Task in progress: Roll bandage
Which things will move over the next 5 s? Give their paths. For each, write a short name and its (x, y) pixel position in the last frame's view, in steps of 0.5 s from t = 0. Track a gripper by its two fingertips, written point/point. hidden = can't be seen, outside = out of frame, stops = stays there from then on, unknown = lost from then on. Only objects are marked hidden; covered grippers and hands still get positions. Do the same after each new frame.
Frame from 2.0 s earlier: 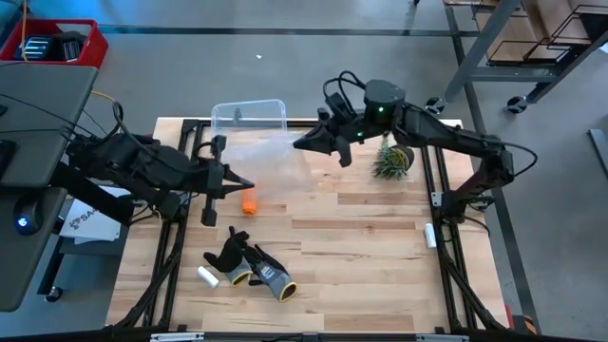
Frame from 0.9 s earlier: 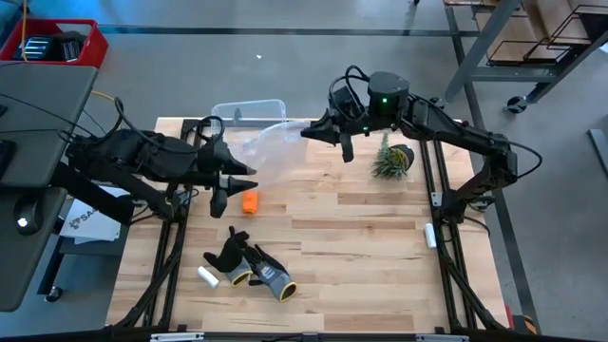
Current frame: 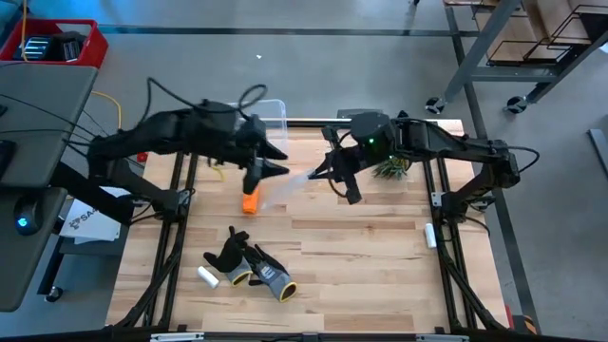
clear plastic bag: (285, 189) (294, 193) (302, 191) (302, 191) (301, 190) (300, 188) (299, 182) (296, 178) (293, 176) (290, 170) (287, 160)
robot's left gripper: (287, 157)/(289, 169) (292, 168)/(293, 181) (298, 170)/(300, 183) (301, 170)/(302, 183) (301, 163)/(303, 178) (302, 165)/(304, 180) (300, 164)/(302, 179) (291, 168)/(294, 183) (282, 171)/(285, 185) (282, 177)/(282, 177) (271, 172)/(271, 172)
robot's right gripper: (309, 176)/(309, 176) (314, 180)/(314, 180) (316, 177)/(316, 177) (316, 174)/(316, 174) (317, 173)/(317, 173) (316, 172)/(316, 172) (312, 170)/(312, 170) (308, 169)/(308, 169) (305, 166)/(305, 166) (306, 163)/(306, 163) (306, 150)/(308, 142)

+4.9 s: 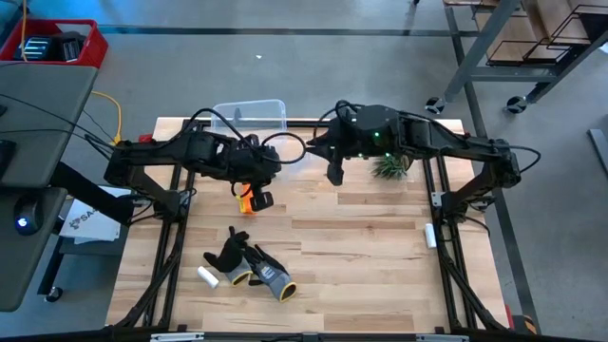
clear plastic bag: (288, 161) (286, 158) (298, 155) (304, 156) (306, 156) (305, 154) (304, 152) (302, 156) (296, 166) (294, 173) (300, 171)
robot's left gripper: (275, 174)/(275, 174) (265, 167)/(265, 167) (292, 176)/(292, 176) (304, 176)/(304, 176) (313, 170)/(313, 170) (307, 170)/(307, 170) (295, 166)/(295, 166) (292, 176)/(292, 176) (286, 184)/(286, 184) (288, 188)/(288, 188) (301, 186)/(301, 186)
robot's right gripper: (306, 148)/(307, 145) (320, 155)/(325, 145) (303, 170)/(308, 166) (303, 158)/(309, 156) (307, 157)/(314, 156) (316, 160)/(316, 160) (321, 167)/(321, 167) (320, 178)/(320, 178) (318, 175)/(319, 175) (318, 182)/(325, 176) (303, 172)/(311, 170)

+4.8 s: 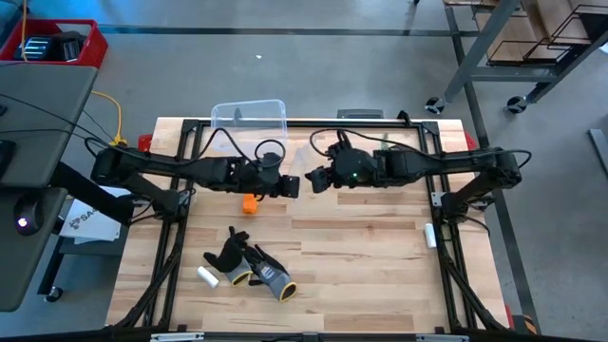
clear plastic bag: (299, 171) (302, 170) (304, 169) (307, 172) (315, 177) (322, 184) (322, 193) (322, 196) (320, 197) (316, 198) (309, 201)
robot's left gripper: (299, 187)/(299, 187) (307, 185)/(307, 185) (306, 186)/(306, 186) (298, 188)/(301, 191) (292, 184)/(298, 190) (300, 178)/(299, 194) (312, 186)/(306, 198) (307, 192)/(299, 203) (310, 191)/(302, 199) (293, 200)/(292, 201) (292, 206)/(292, 206)
robot's right gripper: (307, 175)/(315, 172) (305, 174)/(314, 172) (313, 170)/(314, 170) (317, 179)/(317, 179) (320, 174)/(320, 174) (322, 186)/(322, 186) (312, 192)/(312, 192) (314, 194)/(314, 194) (314, 195)/(314, 195) (315, 193)/(315, 193) (318, 190)/(318, 190)

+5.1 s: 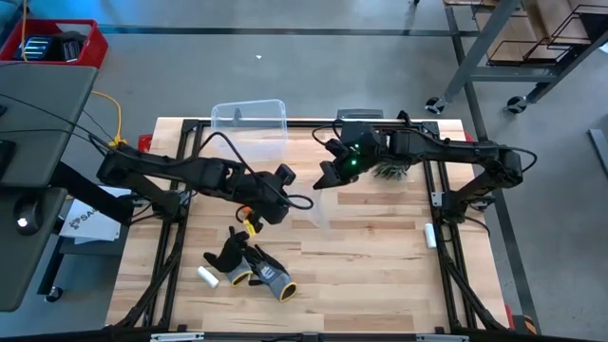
clear plastic bag: (308, 201) (290, 204) (260, 180) (244, 135) (243, 133) (241, 132) (240, 131) (243, 132) (253, 137) stops
orange bandage roll: (250, 198) hidden (250, 198) (250, 198) (261, 199) (271, 200) (280, 201) (294, 205) stops
robot's left gripper: (293, 205)/(293, 205) (277, 206)/(277, 206) (242, 186)/(242, 186) (222, 151)/(222, 151) (221, 146)/(221, 146) (220, 143)/(220, 143) (220, 140)/(220, 140) (221, 140)/(221, 140) (232, 147)/(232, 147) (230, 150)/(230, 150) (230, 153)/(230, 153)
robot's right gripper: (315, 188)/(315, 188) (306, 172)/(310, 171) (283, 177)/(289, 173) (236, 186)/(242, 183) (236, 188)/(237, 188) (293, 200)/(293, 200) (274, 194)/(274, 194) (294, 205)/(294, 205) (312, 203)/(312, 203) (300, 208)/(303, 207) (292, 205)/(305, 202)

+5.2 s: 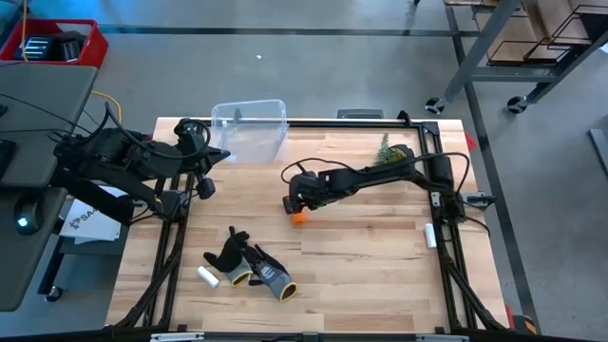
clear plastic bag: (256, 140) (257, 142) (285, 171) (313, 199) (343, 199) (348, 198) (342, 198) (336, 199) (334, 197) (349, 184) (352, 183)
orange bandage roll: (297, 208) (295, 207) (321, 171) (347, 134) (328, 145) (326, 158) (330, 157) (333, 156) (337, 152) (339, 135) (343, 139)
robot's left gripper: (230, 153)/(230, 153) (233, 154)/(233, 154) (236, 177)/(236, 177) (293, 196)/(293, 196) (327, 189)/(327, 189) (332, 182)/(332, 182) (327, 170)/(327, 170) (327, 175)/(327, 175) (334, 175)/(334, 175) (340, 169)/(340, 169) (344, 157)/(344, 157)
robot's right gripper: (292, 206)/(306, 203) (287, 212)/(299, 210) (316, 202)/(318, 201) (343, 138)/(345, 137) (323, 147)/(324, 146) (319, 160)/(319, 159) (324, 173)/(326, 172) (327, 172)/(328, 171) (330, 159)/(331, 159) (333, 140)/(333, 140) (336, 145)/(337, 144)

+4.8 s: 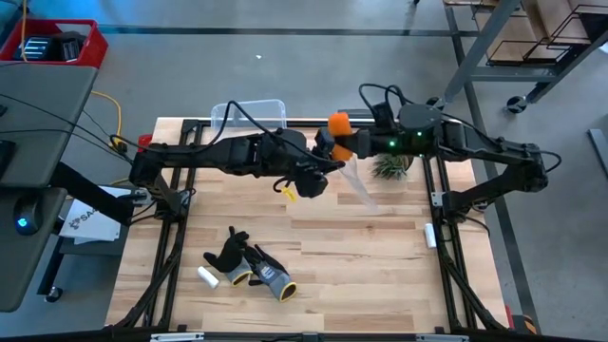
clear plastic bag: (354, 184) (349, 181) (346, 175) (334, 184) (332, 185) (339, 186) (353, 193) (359, 197) (356, 181) (368, 170) (375, 169)
orange bandage roll: (340, 137) (348, 143) (352, 151) (348, 167) (345, 178) (349, 182) (361, 182) (364, 179) (363, 152) (366, 143) (370, 145)
robot's left gripper: (344, 163)/(344, 163) (342, 152)/(342, 152) (343, 145)/(343, 145) (342, 148)/(342, 148) (350, 158)/(350, 158) (352, 162)/(352, 162) (364, 165)/(364, 165) (364, 171)/(364, 171) (368, 151)/(368, 151) (364, 141)/(364, 141) (364, 138)/(364, 138)
robot's right gripper: (333, 139)/(334, 139) (339, 152)/(341, 151) (344, 160)/(345, 160) (340, 170)/(342, 169) (336, 181)/(338, 178) (344, 190)/(346, 181) (363, 196)/(360, 184) (363, 197)/(361, 183) (360, 171)/(359, 154) (363, 160)/(364, 142) (365, 164)/(365, 157)

